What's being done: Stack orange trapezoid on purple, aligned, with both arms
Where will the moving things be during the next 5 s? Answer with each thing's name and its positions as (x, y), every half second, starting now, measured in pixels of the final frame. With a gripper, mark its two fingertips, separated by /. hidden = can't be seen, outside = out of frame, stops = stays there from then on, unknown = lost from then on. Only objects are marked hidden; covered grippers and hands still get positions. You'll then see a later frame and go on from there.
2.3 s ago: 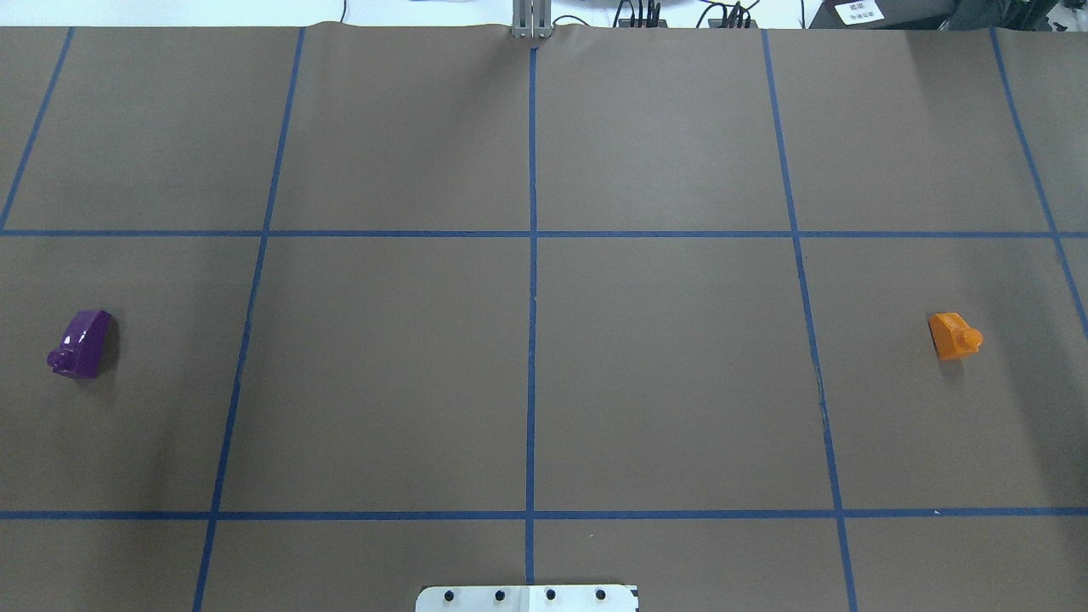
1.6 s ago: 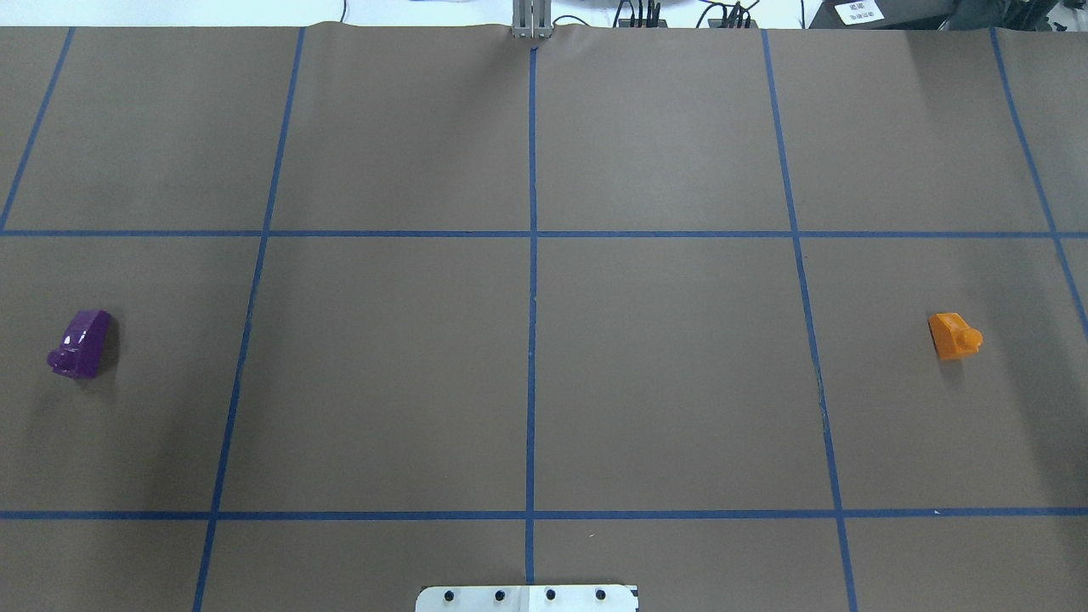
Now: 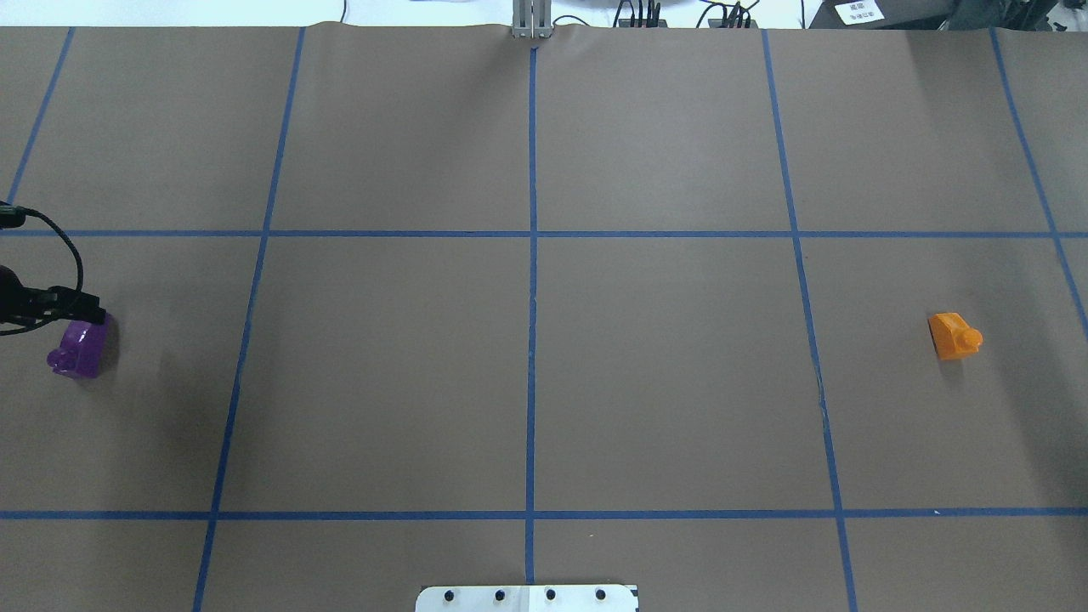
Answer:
purple trapezoid block: (82, 343) (82, 343) (89, 343) (151, 324) (278, 280) (406, 237) (498, 219) (518, 252) (531, 266) stops
robot's left gripper: (37, 317)/(101, 315) (42, 359)/(100, 359) (62, 371)/(95, 371) (88, 354)/(110, 354) (224, 254)/(246, 257) (392, 208)/(415, 214) (487, 242)/(508, 250) (506, 273)/(526, 281) (515, 282)/(538, 292) (502, 254)/(554, 276) (457, 164)/(520, 183)
robot's right gripper: outside outside outside outside outside outside outside outside outside outside (1000, 257)/(1067, 261)

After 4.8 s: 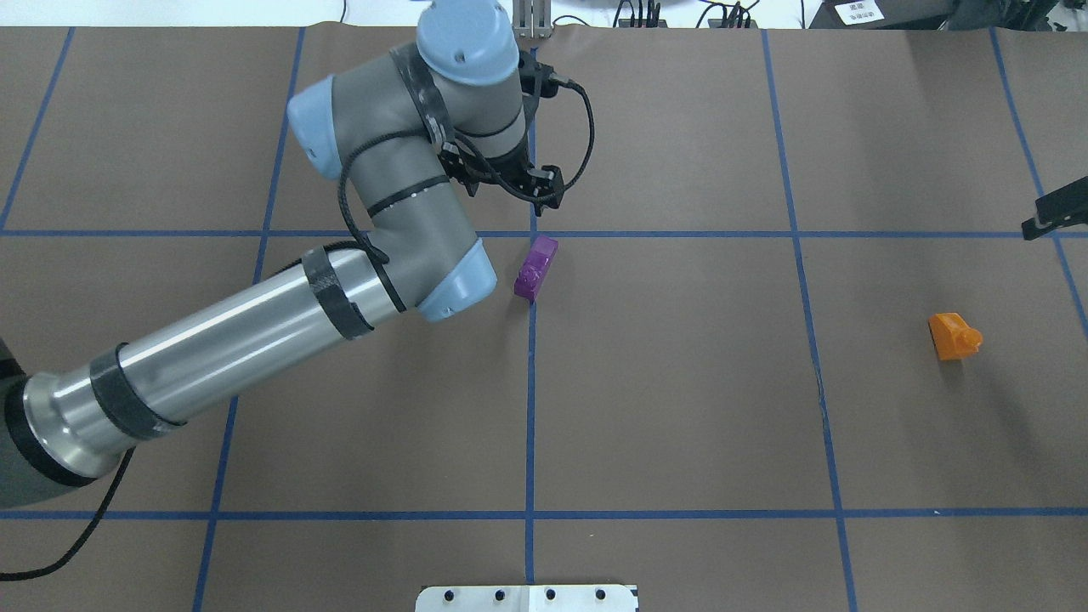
orange trapezoid block: (954, 335) (954, 335) (954, 335) (955, 336) (954, 335) (951, 332) (929, 314) (773, 292) (618, 271) (537, 260) (537, 260)
robot's left gripper: (479, 196)/(539, 215) (406, 120)/(475, 144) (312, 99)/(382, 131) (273, 104)/(343, 138) (264, 105)/(333, 140) (262, 103)/(332, 138) (200, 91)/(270, 129) (43, 80)/(111, 122) outside outside outside
robot's right gripper: (1033, 235)/outside (978, 299)/(1043, 302) (949, 326)/(1012, 325) (924, 330)/(984, 327) (927, 338)/(975, 336) (939, 350)/(967, 350) (916, 325)/(939, 326) (747, 258)/(772, 264) (551, 257)/(575, 267) (524, 265)/(546, 275) (524, 265)/(545, 276)

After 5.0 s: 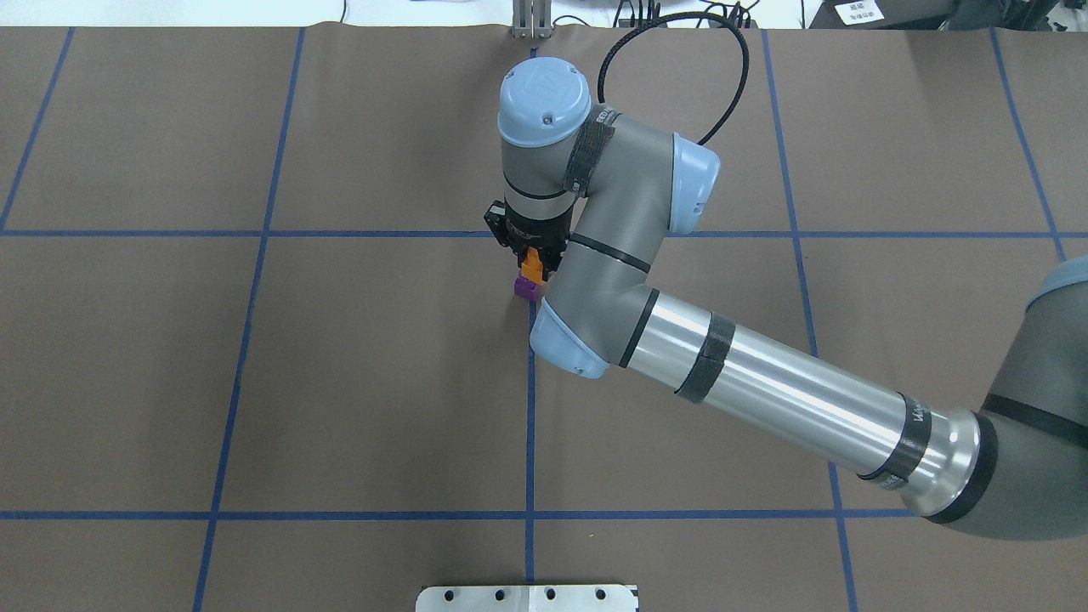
robot's right gripper: (524, 265)/(545, 276) (521, 269)/(541, 279) (518, 266)/(539, 277) (516, 269)/(537, 280) (519, 273)/(539, 283) (516, 274)/(536, 284) (515, 274)/(536, 284) (488, 238)/(545, 267) (620, 190)/(690, 216) (930, 158)/(1001, 164) outside

